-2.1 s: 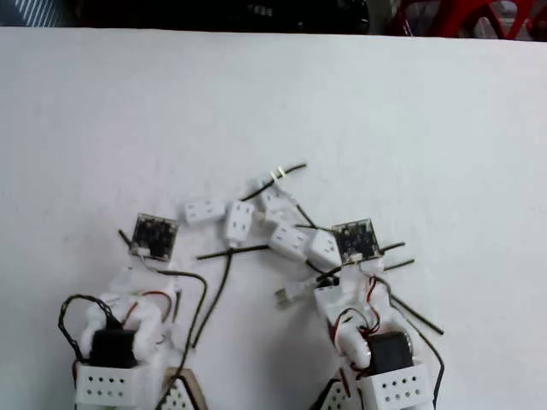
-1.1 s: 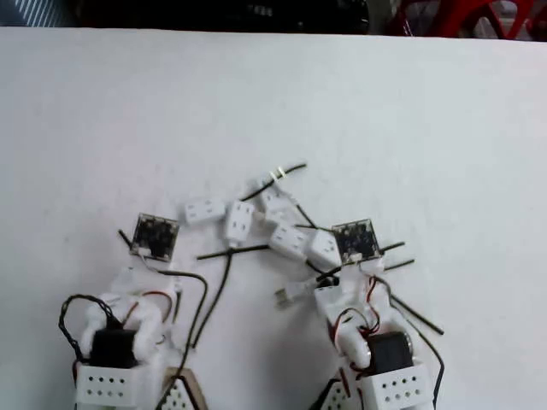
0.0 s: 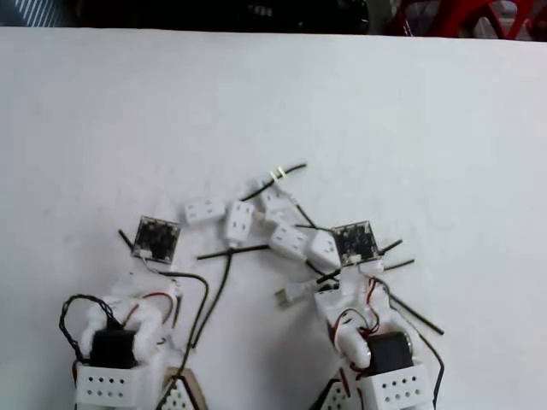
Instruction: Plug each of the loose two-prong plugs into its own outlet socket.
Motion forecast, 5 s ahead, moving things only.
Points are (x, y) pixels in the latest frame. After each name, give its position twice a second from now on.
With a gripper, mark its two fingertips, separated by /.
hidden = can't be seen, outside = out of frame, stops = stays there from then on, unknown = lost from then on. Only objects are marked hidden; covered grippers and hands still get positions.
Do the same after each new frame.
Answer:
white two-prong plug with black cord: (299, 290) (300, 290) (300, 290) (300, 290) (300, 289) (301, 284) (327, 276) (327, 271) (311, 271) (303, 272) (286, 237)
white outlet socket with black cord: (325, 249) (329, 246) (329, 246) (328, 245) (326, 245) (313, 224) (307, 210) stops
left gripper: (155, 280)/(163, 282) (155, 280)/(163, 282) (155, 280)/(163, 282) (155, 280)/(163, 282) (155, 280)/(163, 282) (155, 280)/(163, 282) (155, 280)/(163, 282) (155, 280)/(163, 282) (155, 280)/(163, 282) (155, 280)/(163, 282) (154, 237)/(161, 239)
right gripper: (333, 280)/(325, 283) (350, 255)/(338, 256) (333, 255)/(318, 258) (323, 262)/(301, 271) (315, 271)/(285, 285) (316, 268)/(283, 281) (345, 254)/(314, 257) (339, 255)/(320, 265) (317, 263)/(307, 278) (308, 267)/(300, 276) (291, 234)/(283, 242)

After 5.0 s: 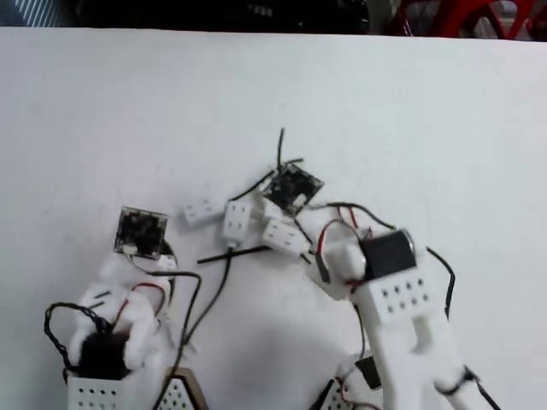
white two-prong plug with black cord: (285, 235) (257, 250) (223, 275) (265, 290) (284, 257) (298, 224) (318, 206) (321, 204) (321, 204) (321, 204) (293, 213)
white outlet socket with black cord: (235, 223) (235, 223) (235, 223) (235, 223) (235, 223) (235, 223) (235, 223) (236, 223) (237, 224) (220, 231) (215, 236)
left gripper: (154, 234)/(161, 236) (168, 189)/(177, 190) (194, 192)/(234, 204) (218, 218)/(257, 238) (155, 210)/(195, 218) (183, 222)/(223, 232) (214, 228)/(255, 241) (225, 226)/(254, 245) (227, 217)/(235, 246) (213, 227)/(218, 261) (172, 224)/(193, 255)
right gripper: (290, 231)/(282, 240) (262, 245)/(253, 255) (227, 270)/(218, 283) (231, 270)/(224, 291) (264, 243)/(256, 250) (290, 214)/(280, 220) (314, 197)/(302, 201) (318, 196)/(306, 201) (318, 197)/(306, 202) (318, 197)/(306, 202) (290, 209)/(279, 216)

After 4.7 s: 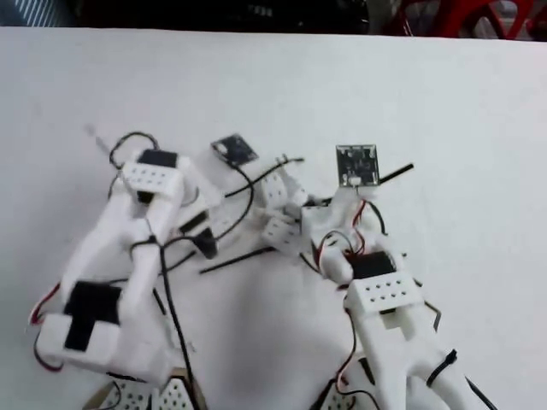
white two-prong plug with black cord: (321, 204) (279, 217) (235, 235) (228, 229) (224, 227) (224, 226) (227, 223) (228, 220) (229, 218) (227, 216) (224, 212)
left gripper: (203, 224)/(212, 257) (156, 225)/(183, 255) (132, 237)/(173, 253) (126, 239)/(167, 250) stops
right gripper: (318, 197)/(306, 202) (276, 215)/(265, 223) (230, 232)/(220, 242) (228, 225)/(219, 234) (227, 222)/(218, 230) (227, 221)/(217, 229) (230, 219)/(220, 228) (231, 217)/(221, 225) (233, 216)/(222, 225) (232, 214)/(221, 224) (229, 211)/(218, 221)

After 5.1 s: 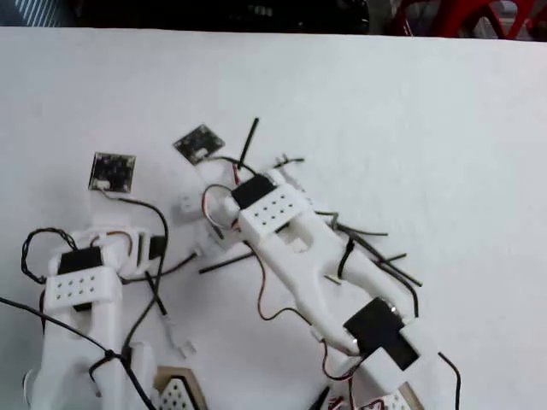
white two-prong plug with black cord: (224, 212) (220, 210) (219, 211) (218, 211) (234, 191) (275, 139) (302, 105) (310, 96) (310, 89) stops
white outlet socket with black cord: (215, 237) (215, 237) (215, 238) (216, 239) (230, 216) (264, 160) (290, 124) (305, 120) (309, 114) stops
left gripper: (124, 239)/(164, 249) (124, 239)/(164, 249) (124, 239)/(164, 249) (124, 239)/(164, 249) (122, 239)/(162, 248) (116, 240)/(157, 246) (109, 240)/(151, 244) (101, 241)/(143, 240) (87, 243)/(128, 235) (79, 244)/(119, 232) (76, 245)/(115, 232)
right gripper: (229, 210)/(218, 220) (226, 209)/(215, 220) (225, 210)/(214, 221) (224, 211)/(213, 222) (241, 191)/(229, 201) (284, 142)/(271, 149) (312, 110)/(297, 115) (319, 104)/(302, 110) (282, 143)/(258, 157) (229, 233)/(205, 255) (187, 308)/(170, 335)

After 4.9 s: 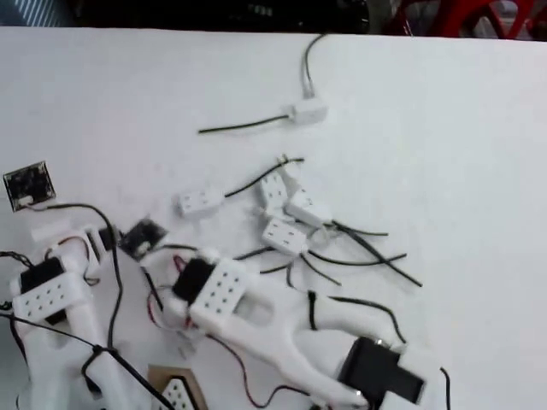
white two-prong plug with black cord: (175, 331) (175, 331) (175, 331) (175, 331) (175, 331) (175, 331) (175, 331) (175, 331) (179, 327) (217, 301) (229, 294)
left gripper: (79, 244)/(117, 232) (67, 248)/(104, 231) (67, 248)/(104, 231) (63, 248)/(101, 230) (60, 249)/(98, 229) (56, 248)/(95, 226) (53, 245)/(91, 221) (49, 246)/(85, 218) (49, 246)/(85, 218) (87, 232)/(128, 221) (99, 230)/(141, 223)
right gripper: (190, 305)/(173, 331) (177, 322)/(161, 351) (177, 326)/(162, 353) (177, 327)/(162, 352) (176, 328)/(163, 351) (178, 323)/(165, 346) (180, 318)/(167, 341) (177, 328)/(167, 343) (183, 323)/(174, 334) (222, 296)/(212, 305) (233, 288)/(223, 297)

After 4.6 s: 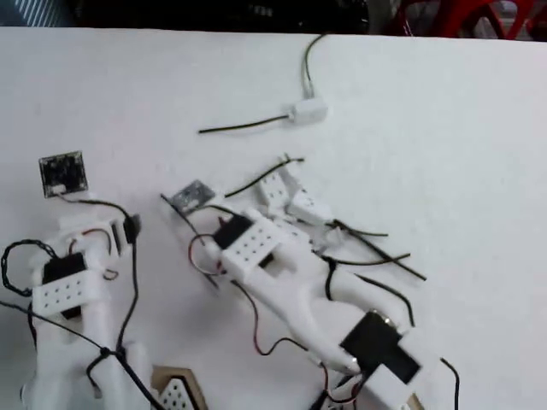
white two-prong plug with black cord: (227, 295) (229, 294) (232, 293) (235, 291) (237, 289) (239, 288) (239, 288) (240, 287) (236, 267) (239, 250) (234, 250)
left gripper: (97, 229)/(138, 222) (99, 230)/(141, 224) (102, 231)/(144, 225) (103, 231)/(145, 226) (103, 231)/(145, 226) (103, 231)/(145, 226) (103, 231)/(145, 226) (103, 231)/(145, 226) (103, 231)/(145, 226) (102, 230)/(144, 225) (130, 210)/(172, 209)
right gripper: (232, 290)/(221, 298) (234, 288)/(223, 296) (236, 286)/(225, 295) (238, 284)/(227, 293) (240, 282)/(230, 291) (242, 282)/(231, 290) (242, 282)/(232, 290) (243, 281)/(232, 290) (240, 263)/(230, 271) (242, 246)/(232, 254) (236, 241)/(224, 251)

